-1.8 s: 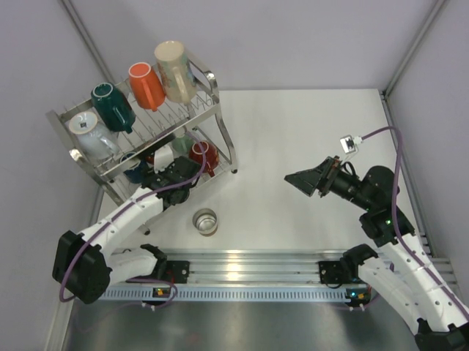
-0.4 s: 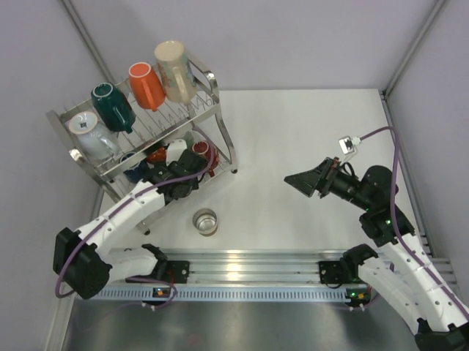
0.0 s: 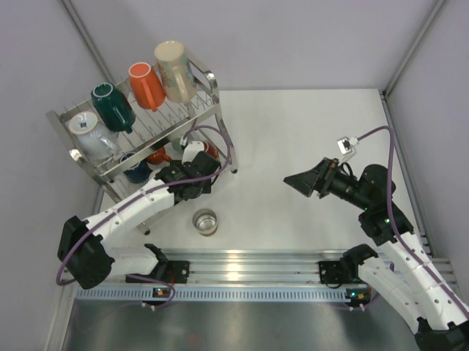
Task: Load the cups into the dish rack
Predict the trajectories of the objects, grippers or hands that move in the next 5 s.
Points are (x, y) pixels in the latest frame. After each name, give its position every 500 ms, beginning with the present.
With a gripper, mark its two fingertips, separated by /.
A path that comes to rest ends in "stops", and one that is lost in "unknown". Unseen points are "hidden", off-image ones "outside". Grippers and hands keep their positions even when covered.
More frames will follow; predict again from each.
cream metal cup with brown band: (205, 222) (205, 222) (205, 222) (205, 222) (205, 222) (205, 222) (204, 222) (229, 208) (251, 187) (270, 166) (277, 156)
robot's left gripper: (179, 184)/(200, 184) (206, 186)/(225, 188) (207, 172)/(222, 176) (176, 161)/(191, 163) (172, 163)/(188, 164) (175, 165)/(192, 166) (175, 165)/(192, 166) (182, 166)/(198, 167) (229, 151)/(240, 154) (259, 144)/(260, 146) (266, 155)/(266, 160)
robot's right gripper: (285, 178)/(296, 176) (283, 179)/(295, 179) (235, 197)/(251, 193) (213, 205)/(228, 201) (209, 209)/(217, 207) (209, 212)/(213, 211) (210, 216)/(215, 215) (232, 213)/(232, 213) (287, 152)/(287, 152) (287, 155)/(287, 155) (289, 149)/(289, 149)

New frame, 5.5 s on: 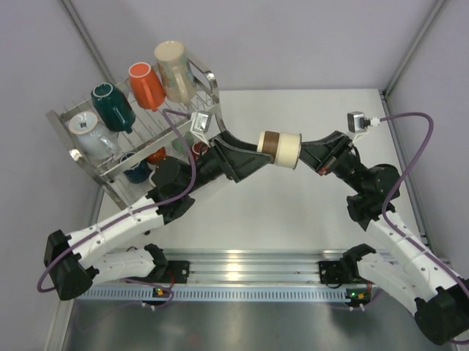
cream metal cup with brown band: (279, 149) (279, 152) (262, 160) (220, 172) (199, 173) (191, 173) hidden hidden hidden hidden hidden
robot's left gripper: (273, 149)/(272, 155) (272, 149)/(274, 153) (252, 158)/(259, 162) (206, 175)/(224, 173) (184, 177)/(204, 172) (179, 176)/(199, 170) (174, 175)/(194, 169) (175, 177)/(194, 171) (175, 176)/(194, 170) stops
robot's right gripper: (289, 144)/(289, 144) (287, 149)/(287, 149) (289, 165)/(292, 161) (294, 165)/(303, 162) (294, 167)/(304, 165) (296, 170)/(307, 168) (297, 172)/(310, 169) stops

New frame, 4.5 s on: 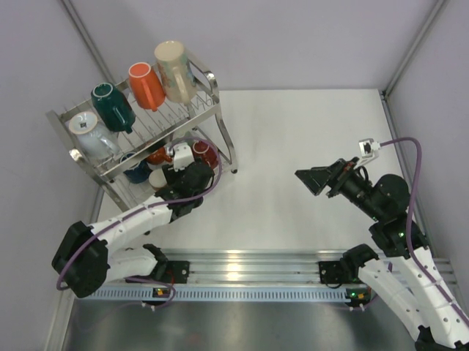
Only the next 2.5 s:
robot's left gripper: (175, 175)/(195, 170) (175, 173)/(196, 167) (174, 171)/(195, 165) (188, 172)/(209, 171) (239, 182)/(256, 189) (239, 173)/(256, 186)
robot's right gripper: (297, 170)/(311, 168) (297, 170)/(311, 168) (297, 170)/(311, 168) (297, 170)/(311, 168) (297, 177)/(313, 176) (308, 177)/(331, 177)

